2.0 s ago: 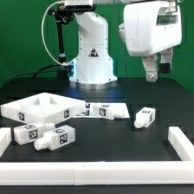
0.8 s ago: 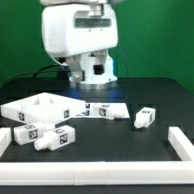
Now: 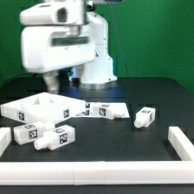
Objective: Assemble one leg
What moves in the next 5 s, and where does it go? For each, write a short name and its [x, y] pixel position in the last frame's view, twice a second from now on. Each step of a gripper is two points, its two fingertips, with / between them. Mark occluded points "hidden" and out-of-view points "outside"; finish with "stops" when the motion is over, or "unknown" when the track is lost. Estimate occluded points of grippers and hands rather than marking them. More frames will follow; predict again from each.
white square tabletop: [43, 109] [43, 109] [43, 109] [43, 109] [43, 109] [42, 110] [40, 110] [81, 99] [86, 104] [107, 116] [120, 123]
white table leg: [33, 132] [33, 132] [33, 132] [33, 132] [33, 132] [33, 132] [33, 132] [37, 134] stops
gripper: [55, 94]/[72, 88] [36, 103]/[55, 95] [17, 109]/[36, 103] [9, 114]/[29, 107] [9, 123]/[29, 114] [17, 120]/[22, 117] [19, 117]/[20, 116] [42, 101]/[44, 101] [48, 108]/[51, 107] [64, 112]/[67, 112] [74, 124]/[77, 124]

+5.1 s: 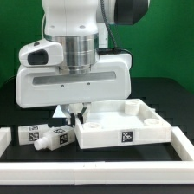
white square tabletop: [120, 123] [131, 142] [140, 146] stops
gripper: [74, 124]/[77, 124] [86, 143]/[89, 143] [96, 150]/[99, 150] [87, 143]/[101, 143] [88, 107]/[120, 106] [97, 108]/[129, 107] [111, 100]/[140, 97] [107, 99]/[135, 97] [96, 103]/[123, 99] [102, 104]/[127, 99] [104, 106]/[125, 101]

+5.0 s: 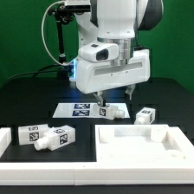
white table leg: [108, 111] [108, 111] [108, 111] [106, 111] [102, 111] [92, 113] [89, 114] [86, 114] stops
gripper: [104, 106]/[125, 101] [103, 116]/[121, 110] [104, 116]/[115, 112] [106, 115]/[113, 112] [105, 115]/[107, 111] [101, 116]/[96, 111] [96, 115]/[87, 111] [93, 114]/[83, 111] [97, 114]/[77, 106] [93, 100]/[82, 87] [85, 104]/[80, 90]

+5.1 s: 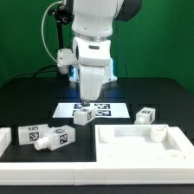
white table leg: [86, 115] [86, 115] [86, 115] [86, 115] [86, 115] [86, 115] [86, 115] [86, 115] [92, 111] [117, 86] [126, 88]
gripper: [84, 104]/[82, 90] [72, 102]/[87, 92] [71, 100]/[97, 96] [71, 101]/[98, 102] [75, 103]/[101, 107] [70, 108]/[93, 111] [71, 113]/[94, 116] [72, 115]/[92, 118] [78, 116]/[88, 117] [109, 87]/[122, 86] [111, 87]/[124, 85]

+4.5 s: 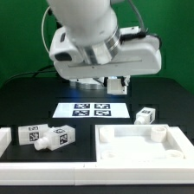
white table leg: [117, 86] [126, 88] [134, 90] [147, 98] [162, 110] [174, 125] [177, 129] [176, 131] [174, 133] [174, 135] [173, 136]
gripper: [109, 87]/[122, 86] [111, 87]/[124, 85] [128, 77]/[145, 74] [141, 94]/[158, 92] [156, 98]/[173, 96] [166, 112]/[182, 111] [171, 116]/[187, 114] [168, 117]/[185, 115] [166, 119]/[182, 117] [167, 122]/[184, 120] [158, 123]/[192, 120]

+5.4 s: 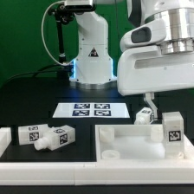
white table leg: [173, 136] [173, 136] [173, 136] [174, 136] [174, 136] [174, 136] [174, 136] [176, 136] stops
gripper: [162, 119]/outside [153, 126]/[192, 123] [153, 130]/[192, 127] [164, 128]/[181, 128] [171, 126]/[184, 130] [173, 126]/[182, 131] [161, 126]/outside [161, 130]/outside [171, 129]/[190, 130] [174, 128]/[186, 132] [175, 127]/[186, 132]

